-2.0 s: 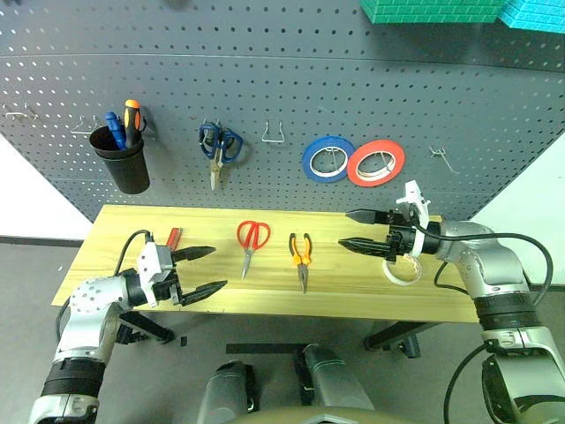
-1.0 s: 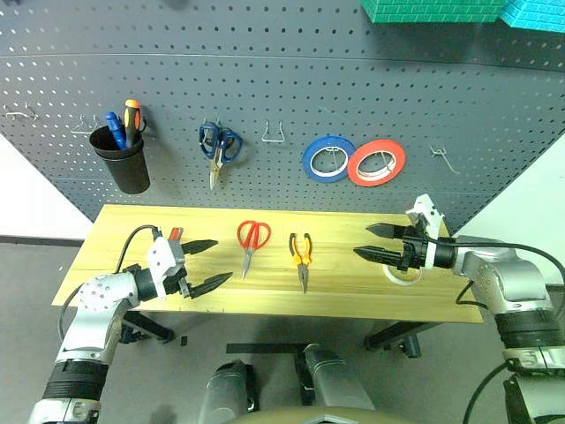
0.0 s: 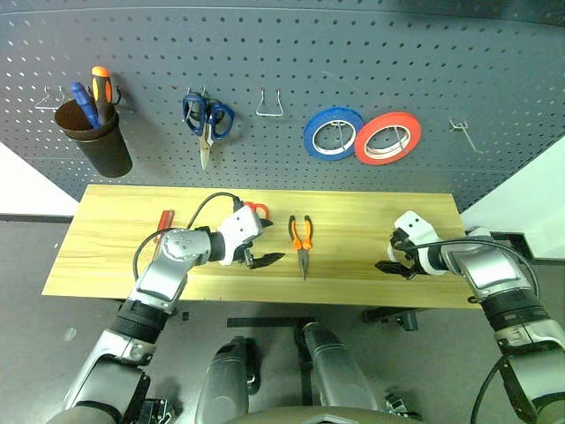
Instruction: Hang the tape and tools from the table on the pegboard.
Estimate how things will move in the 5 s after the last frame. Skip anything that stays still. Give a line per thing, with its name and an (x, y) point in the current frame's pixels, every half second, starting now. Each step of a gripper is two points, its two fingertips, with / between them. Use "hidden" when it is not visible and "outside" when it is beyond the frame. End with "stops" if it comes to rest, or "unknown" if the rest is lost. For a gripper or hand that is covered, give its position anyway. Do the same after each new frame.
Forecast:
white tape roll: (406, 251) (407, 246) (404, 246) (401, 245) (429, 187) (459, 144) (427, 136) (395, 127) (386, 130) (385, 136) (384, 141)
orange-handled pliers: (302, 245) (302, 241) (300, 240) (298, 239) (292, 239) (277, 245) (274, 246) (270, 248) (271, 250) (272, 252) (274, 255)
red scissors: (252, 228) (246, 224) (245, 224) (243, 224) (236, 226) (220, 235) (217, 239) (215, 243) (216, 245) (218, 248) (220, 250)
red screwdriver: (159, 243) (156, 240) (153, 241) (151, 242) (144, 247) (128, 261) (124, 268) (121, 274) hidden hidden hidden
left gripper: (274, 223)/(286, 254) (297, 227)/(303, 261) (307, 231)/(313, 265) (302, 234)/(307, 270) (284, 222)/(290, 257) (287, 216)/(293, 251) (285, 186)/(295, 221) (283, 155)/(298, 191) (279, 147)/(295, 183) (263, 162)/(281, 195) (232, 195)/(251, 221)
right gripper: (391, 243)/(374, 265) (391, 237)/(379, 260) (391, 238)/(388, 255) (391, 246)/(386, 258) (415, 200)/(407, 205) (441, 159)/(433, 165) (411, 149)/(404, 155) (381, 140)/(374, 145) (378, 137)/(360, 147) (386, 159)/(364, 181) (349, 200)/(322, 214)

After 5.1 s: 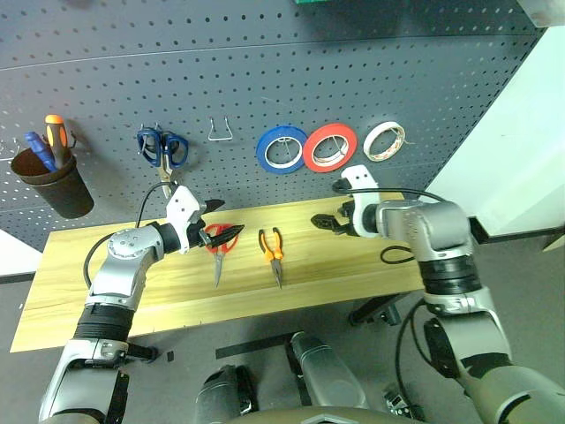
white tape roll: (384, 141) (415, 139) (452, 135) (489, 132) (488, 131) (481, 128) (481, 128) (478, 130) (471, 137) (454, 151) (444, 158)
orange-handled pliers: (274, 255) (285, 250) (298, 244) (312, 238) (312, 238) (308, 236) (309, 234) (310, 221) (305, 194) (279, 138) (262, 77)
red scissors: (220, 250) (231, 240) (243, 229) (256, 217) (255, 217) (252, 218) (252, 218) (251, 219) (251, 222) (251, 233) (251, 239)
red screwdriver: hidden hidden hidden (163, 228) (163, 228) (158, 231) (158, 231) (157, 233) (157, 237) (161, 247) (164, 251)
left gripper: (225, 202)/(245, 226) (216, 211)/(236, 234) (209, 218)/(228, 242) (201, 225)/(221, 249) (209, 219)/(227, 244) (213, 222)/(230, 248) (212, 226)/(227, 255) (204, 217)/(218, 247) (190, 199)/(206, 229) (171, 170)/(188, 202) (158, 155)/(180, 186)
right gripper: (339, 209)/(311, 220) (325, 213)/(297, 223) (318, 208)/(291, 217) (311, 203)/(284, 212) (324, 210)/(301, 211) (318, 231)/(298, 234) (313, 231)/(299, 233) (312, 218)/(301, 221) (307, 193)/(295, 197) (282, 142)/(267, 148) (267, 81)/(247, 87)

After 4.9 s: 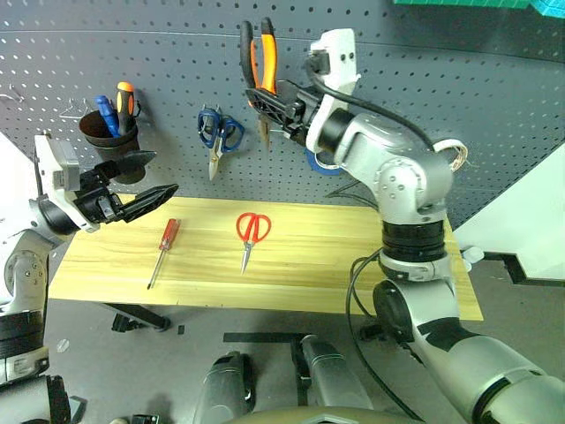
white tape roll: (445, 157) (440, 161) (437, 164) (435, 165) (435, 165) (434, 167) (433, 169) (440, 156) (463, 136) (463, 132) (461, 129)
orange-handled pliers: (261, 81) (265, 62) (269, 76) (270, 103) (275, 123) (277, 124) (278, 125) (275, 111) (278, 79) (274, 76) (269, 75)
red scissors: (251, 238) (250, 240) (251, 243) (251, 244) (251, 244) (251, 245) (252, 246) (252, 238) (252, 223) (251, 221) (248, 221)
red screwdriver: (164, 251) (164, 252) (165, 254) (166, 255) (166, 255) hidden hidden (167, 250) (161, 236) stops
left gripper: (157, 154)/(178, 185) (163, 158)/(186, 188) (165, 159)/(189, 189) (164, 161)/(189, 191) (169, 164)/(192, 194) (184, 188)/(211, 204) (201, 215)/(235, 215) (231, 235)/(257, 238) (234, 238)/(257, 240) (236, 235)/(258, 236) (239, 233)/(250, 233)
right gripper: (267, 86)/(246, 92) (267, 64)/(250, 66) (271, 78)/(254, 78) (274, 105)/(258, 106) (291, 76)/(254, 84) (296, 124)/(271, 142) (298, 205)/(294, 238) (312, 213)/(304, 241) (320, 209)/(311, 237) (324, 216)/(311, 242) (325, 207)/(313, 236)

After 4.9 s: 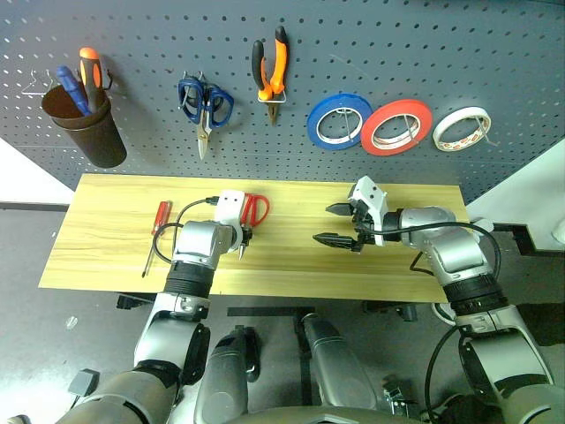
white tape roll: (462, 129) (461, 128) (467, 128) (462, 133) (453, 139) (446, 147) (441, 152) (438, 155) (437, 156) hidden (433, 156)
orange-handled pliers: (270, 75) (268, 75) (271, 74) (272, 80) (271, 89) (272, 100) (272, 107) (270, 110) stops
red scissors: (248, 221) (246, 224) (237, 235) (231, 231) (214, 206) (203, 167) (195, 146) (200, 146) (207, 144) (214, 151) (208, 154)
left gripper: (238, 233)/(251, 233) (238, 236)/(245, 236) (227, 250)/(233, 251) (220, 244)/(227, 245) (207, 219)/(215, 220) (199, 182)/(207, 184) (193, 162)/(200, 164) (199, 163)/(205, 164) (205, 160)/(212, 162) (213, 166)/(220, 168) (206, 172)/(213, 173)
right gripper: (325, 208)/(313, 237) (324, 201)/(314, 232) (322, 196)/(314, 228) (330, 185)/(324, 218) (333, 169)/(330, 204) (331, 155)/(329, 195) (329, 142)/(328, 185) (328, 131)/(325, 175) (329, 127)/(325, 172) (329, 131)/(324, 174) (328, 135)/(323, 178)

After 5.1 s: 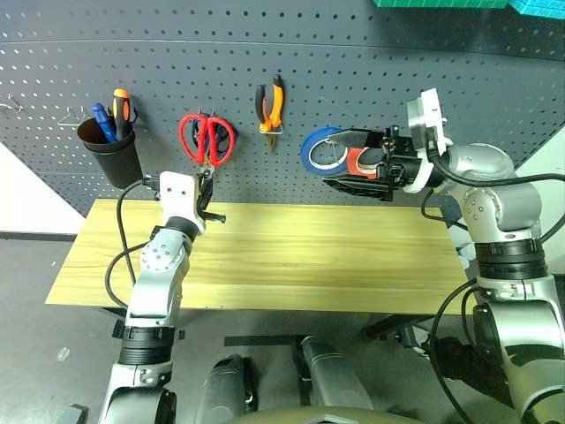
white tape roll: (433, 156) (433, 156) (433, 156) (441, 160) (467, 147) (485, 136) (489, 129) (489, 127) (489, 131) (483, 142) (470, 157)
orange-handled pliers: (270, 113) (270, 113) (270, 114) (280, 115) (289, 91) (293, 72) (291, 64) (290, 62) (293, 64) (298, 77) (299, 99)
red scissors: (206, 154) (210, 153) (213, 151) (220, 148) (221, 129) (216, 114) (212, 108) (215, 107) (214, 108) (224, 117) (231, 133)
red screwdriver: hidden hidden hidden (169, 250) (169, 237) (167, 228) (164, 225) (160, 225) (160, 232) (153, 220) (142, 171)
left gripper: (204, 172)/(211, 173) (187, 164)/(218, 165) (175, 199)/(219, 199) (152, 217)/(185, 220) (146, 221)/(177, 224) (155, 210)/(182, 212) (159, 210)/(180, 212) (157, 216)/(168, 216) (157, 222)/(168, 223) (151, 209)/(163, 211) (137, 162)/(152, 168)
right gripper: (328, 136)/(322, 179) (326, 136)/(320, 180) (315, 168)/(313, 208) (275, 211)/(269, 247) (272, 205)/(266, 238) (273, 202)/(266, 236) (282, 203)/(274, 236) (286, 201)/(277, 234) (287, 190)/(283, 228) (293, 172)/(292, 214) (298, 150)/(296, 193)

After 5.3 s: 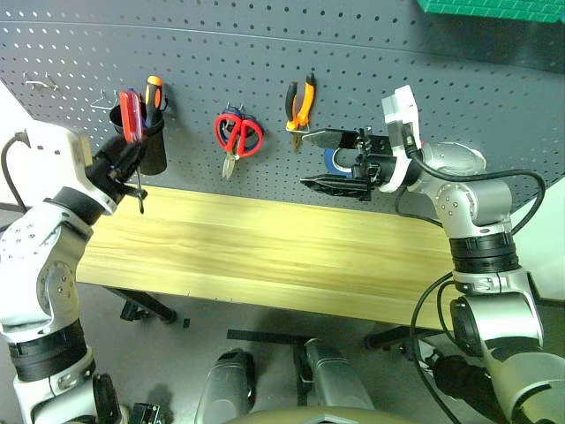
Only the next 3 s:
red screwdriver: (135, 141) (114, 77) (105, 48) (117, 80) (143, 119) (152, 126) (147, 128)
left gripper: (128, 134)/(145, 141) (102, 62)/(124, 68) (92, 33)/(115, 36) (94, 57)/(124, 64) (89, 91)/(135, 107) (144, 185)/(172, 213) (189, 227)/(200, 260)
right gripper: (301, 137)/(299, 180) (302, 111)/(294, 152) (300, 105)/(290, 145) (301, 112)/(290, 152) (306, 125)/(297, 163) (313, 176)/(310, 212) (326, 208)/(321, 239)

